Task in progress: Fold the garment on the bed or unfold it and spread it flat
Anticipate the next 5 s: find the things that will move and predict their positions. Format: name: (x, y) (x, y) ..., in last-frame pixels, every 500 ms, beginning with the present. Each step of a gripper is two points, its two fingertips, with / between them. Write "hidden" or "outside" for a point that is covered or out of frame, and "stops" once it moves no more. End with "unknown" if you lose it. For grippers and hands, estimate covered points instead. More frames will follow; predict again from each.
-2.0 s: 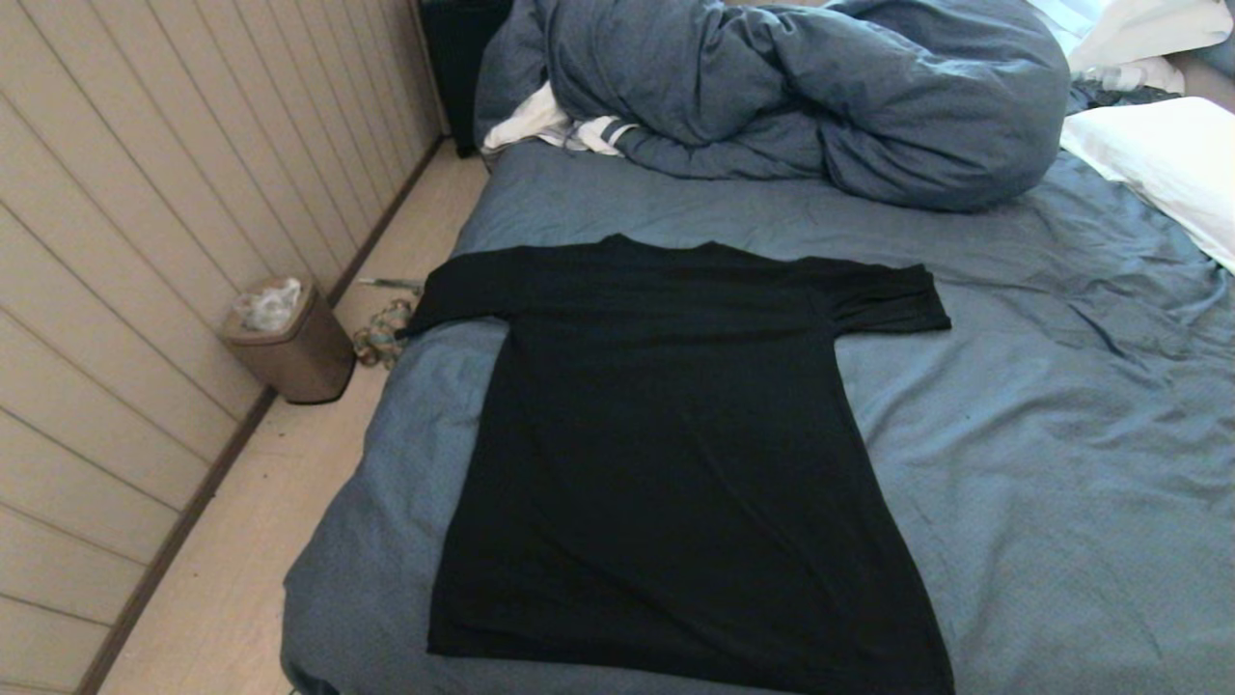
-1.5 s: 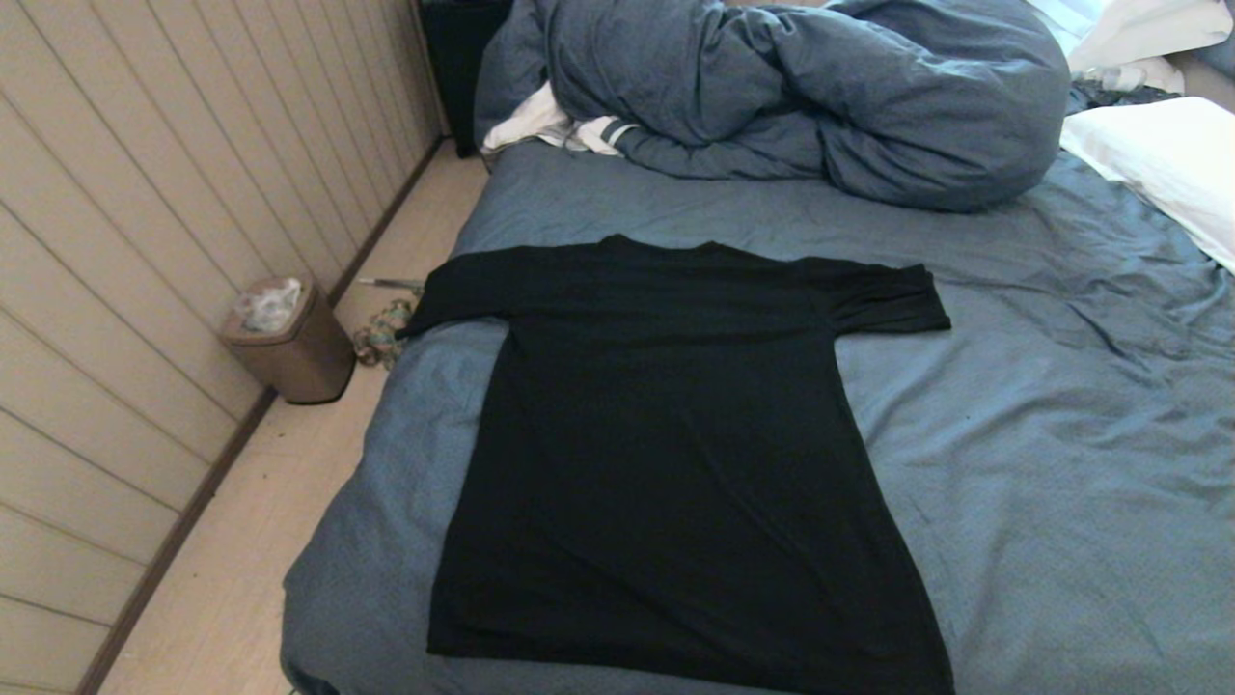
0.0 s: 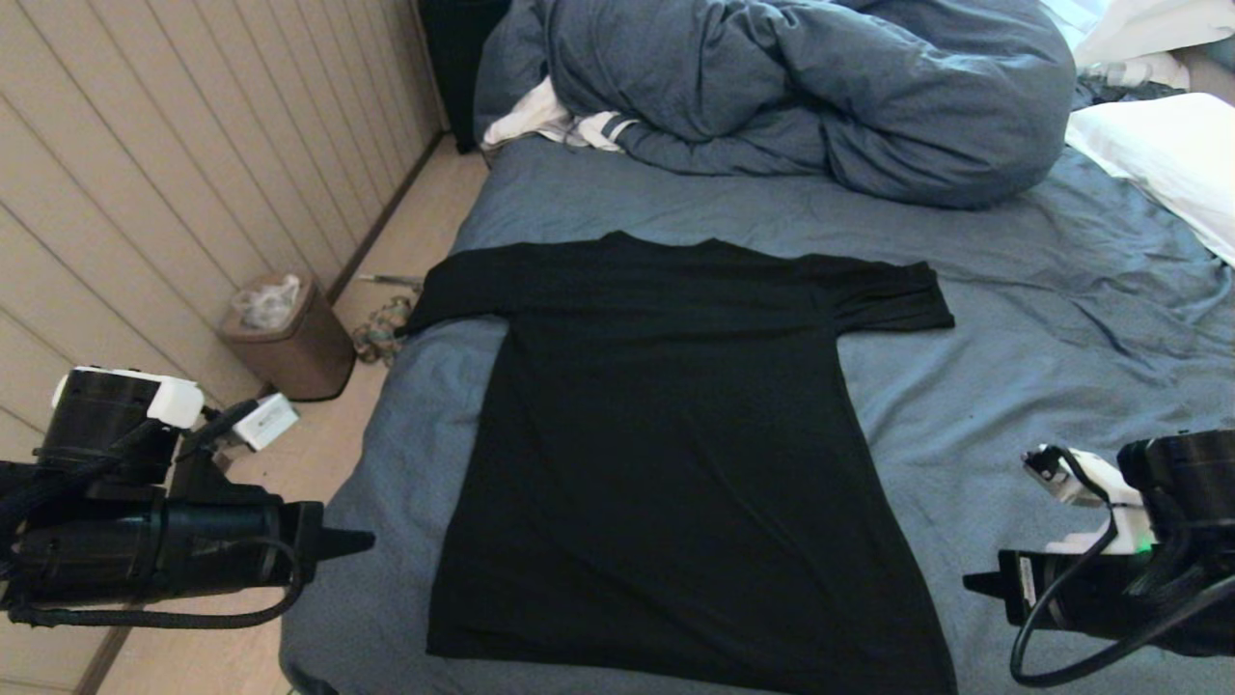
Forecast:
robot's left gripper: (368, 540)/(369, 540) (388, 561)/(389, 561) (410, 512)/(411, 512) (418, 530)/(419, 530) (427, 536)/(428, 536) (429, 531)/(430, 531) (429, 531)/(431, 530) (429, 534)/(429, 534) (418, 550)/(434, 549) (408, 574)/(457, 573) (420, 577)/(480, 579)
robot's right gripper: (961, 582)/(964, 582) (939, 608)/(942, 609) (942, 557)/(945, 557) (946, 581)/(949, 581) (928, 613)/(953, 617) (890, 624)/(949, 632) (895, 638)/(907, 639) (900, 631)/(902, 631) (912, 631)/(914, 631) (916, 629)/(919, 630) (921, 614)/(923, 615)

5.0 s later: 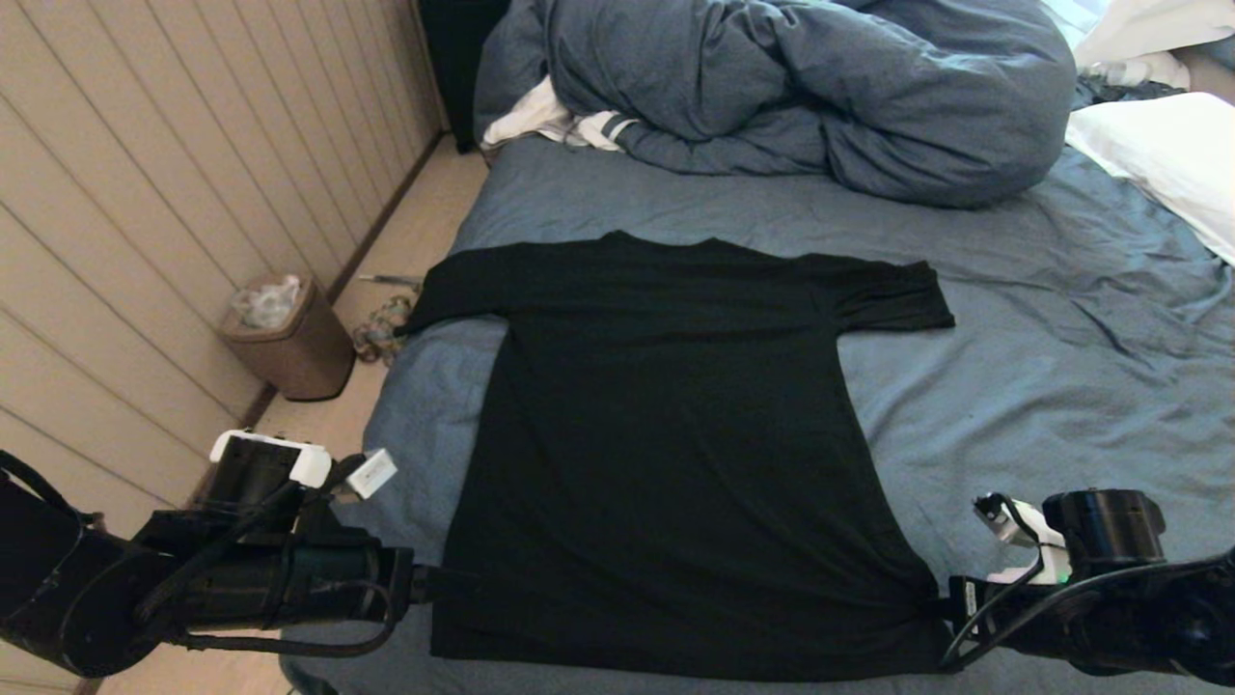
black T-shirt: (677, 456) (677, 455) (677, 454) (677, 454) (677, 454) (678, 454) (679, 456) (679, 463) (680, 476) (682, 491) (684, 504)
robot's left gripper: (420, 577)/(480, 579) (432, 579)/(493, 586) (436, 581)/(499, 587) (449, 580)/(511, 588) (462, 588)/(510, 596) (484, 595)/(485, 595) (473, 594)/(473, 595) (458, 675)/(459, 675) outside outside outside
robot's right gripper: (921, 614)/(923, 615) (918, 608)/(920, 609) (918, 598)/(920, 599) (909, 608)/(911, 608) (906, 609)/(908, 609) (905, 609)/(907, 609) (910, 610)/(913, 610) (934, 670)/(937, 670) (949, 687)/(951, 687) outside outside

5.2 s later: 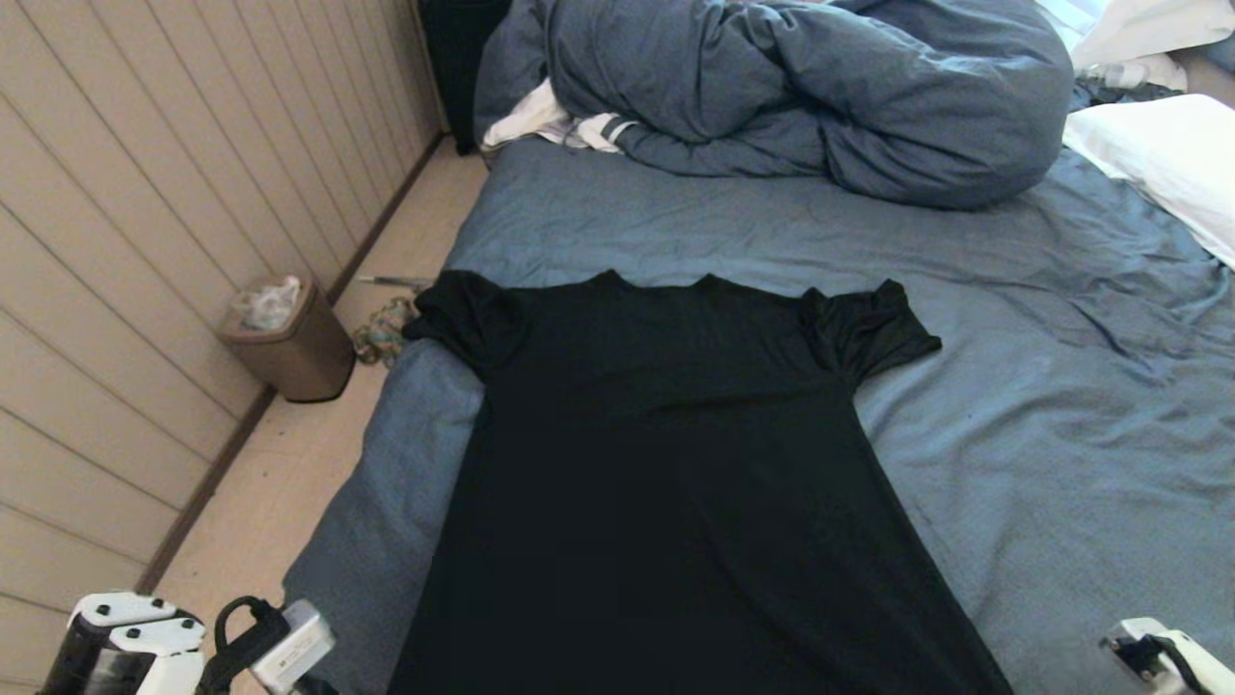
black T-shirt: (685, 510) (685, 481) (680, 454) (675, 428) (673, 417) stops
robot's left gripper: outside (433, 576)/(433, 576) (431, 462)/(432, 462) (442, 449)/(443, 449) (459, 437)/(460, 437) (469, 426)/(470, 426) (454, 423)/(484, 414) (418, 438)/(465, 424) (431, 468)/(436, 467) (445, 470)/(446, 470) (451, 468)/(451, 468)
robot's right gripper: outside (988, 625)/(991, 624) (943, 529)/(946, 530) (905, 484)/(907, 484) (888, 451)/(890, 452) (878, 444)/(880, 444) (859, 437)/(900, 445) (871, 453)/(930, 466) (921, 506)/(924, 507) (891, 512)/(913, 515) (845, 518)/(884, 522)

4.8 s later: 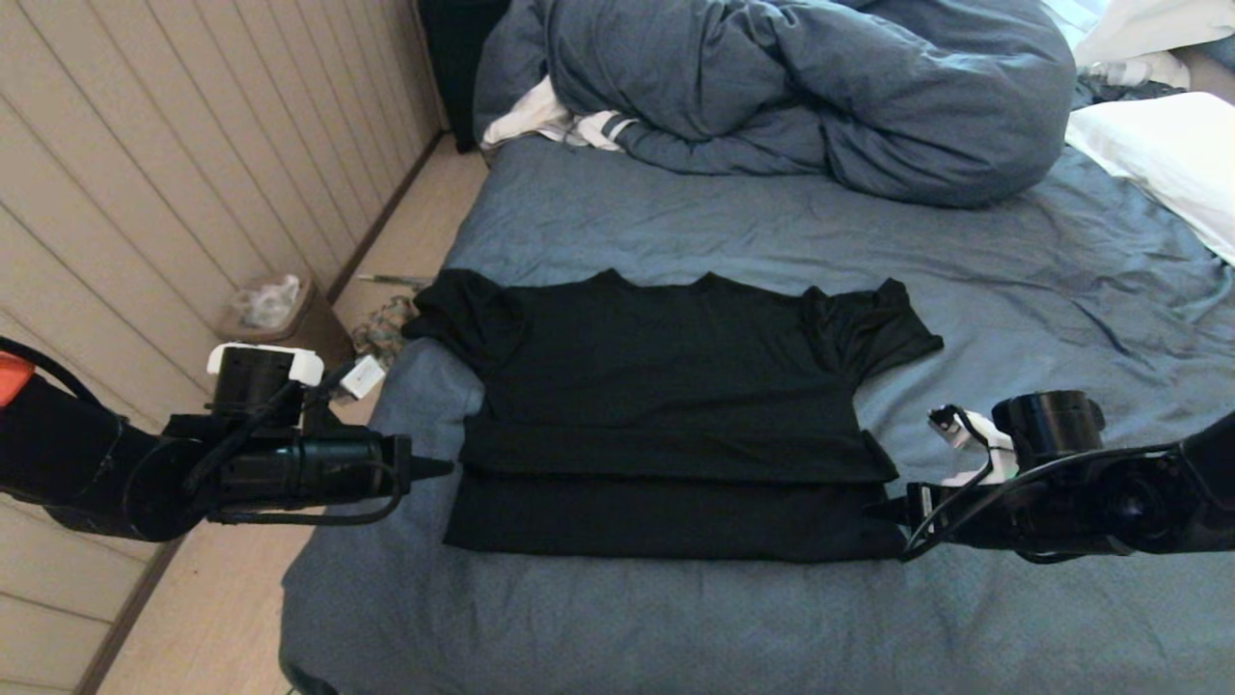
black T-shirt: (673, 415) (673, 415) (673, 415) (673, 415) (673, 415) (673, 415) (675, 415) (676, 421) (681, 452) (685, 489) (683, 504)
robot's left gripper: (449, 467)/(449, 467) (453, 473)/(454, 473) (455, 490)/(456, 489) (446, 487)/(473, 482) (444, 504)/(487, 502) (465, 522)/(495, 524) (498, 537)/(499, 537) (485, 522)/(486, 522) (466, 558)/(467, 558) (449, 611)/(449, 611) (437, 628)/(452, 634)
robot's right gripper: (858, 517)/(900, 521) (861, 525)/(863, 525) (864, 523)/(866, 523) (864, 526)/(866, 526) (863, 528)/(865, 528) (864, 529)/(866, 529) (866, 525)/(868, 525) (876, 540)/(878, 541) (915, 588)/(917, 588) (938, 635)/(940, 635) (940, 656)/(965, 656)

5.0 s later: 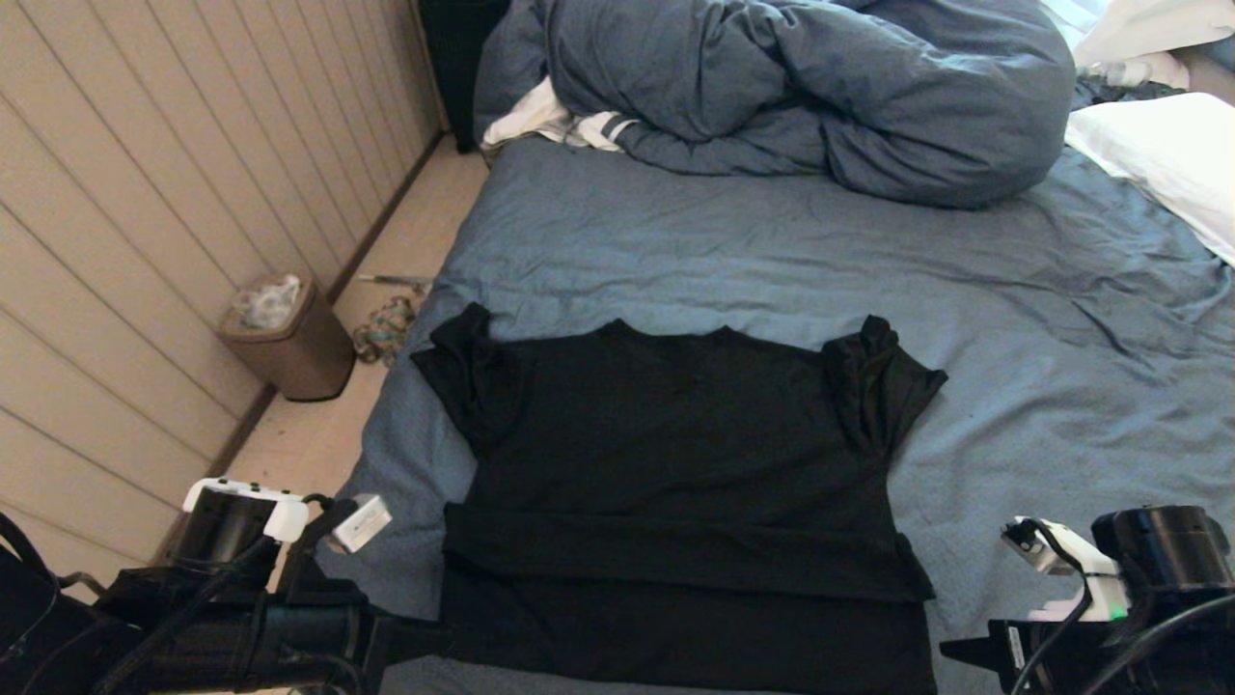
robot's left gripper: (437, 628)/(452, 634) (419, 581)/(462, 594) (436, 435)/(445, 434) (456, 393)/(457, 392) (456, 397)/(457, 397) (457, 399)/(458, 399) stops
robot's right gripper: (940, 656)/(965, 656) (920, 621)/(979, 621) (928, 465)/(964, 471) (951, 422)/(964, 426) (926, 403)/(972, 416) (899, 387)/(943, 400) (910, 375)/(912, 375) (933, 354)/(936, 354) (879, 336)/(881, 337) (786, 348)/(788, 348) (746, 380)/(747, 380)

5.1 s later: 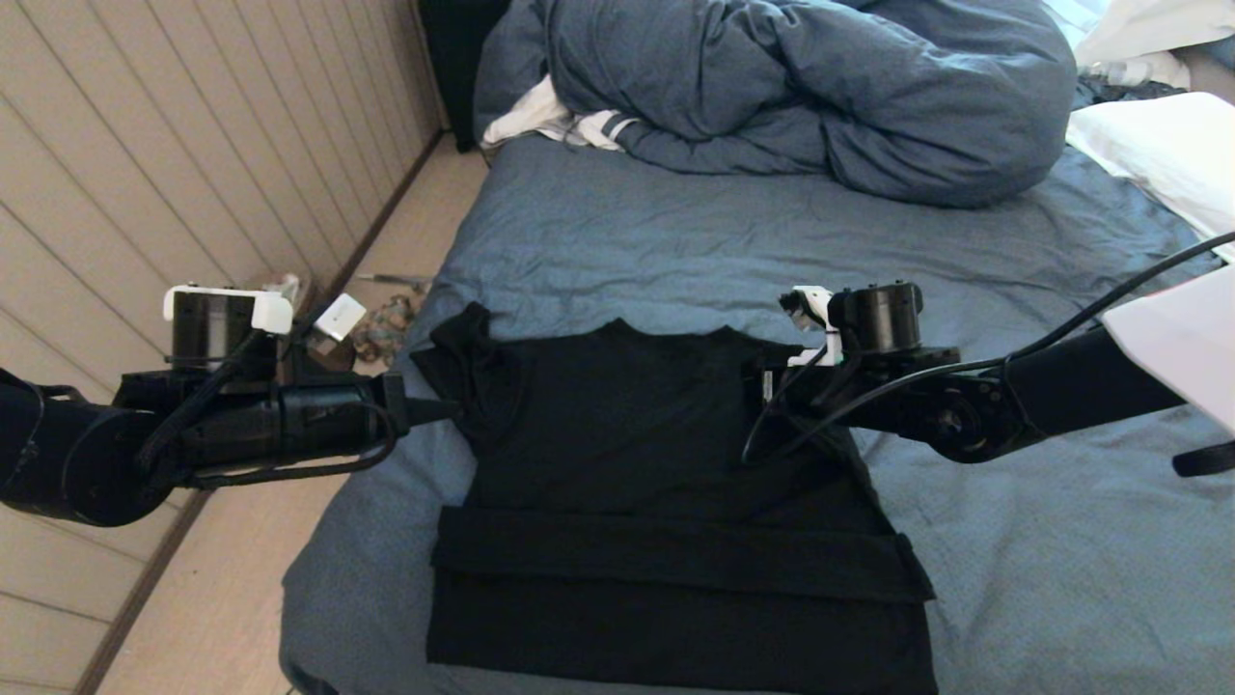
robot's left gripper: (456, 409)/(457, 408) (455, 409)/(456, 408) (451, 407)/(452, 407) (468, 425)/(469, 425) (473, 435)/(473, 435) (477, 442)/(478, 441) (481, 446)/(482, 446) (486, 452)/(487, 451) (490, 455)/(490, 455) stops
robot's right gripper: (744, 382)/(747, 382) (726, 387)/(768, 382) (722, 373)/(781, 366) (811, 328)/(814, 328) (791, 352)/(793, 353) (723, 361)/(725, 361) (673, 345)/(675, 345) (694, 396)/(716, 391) (678, 415)/(732, 403) (679, 423)/(721, 413) (702, 415)/(704, 415)

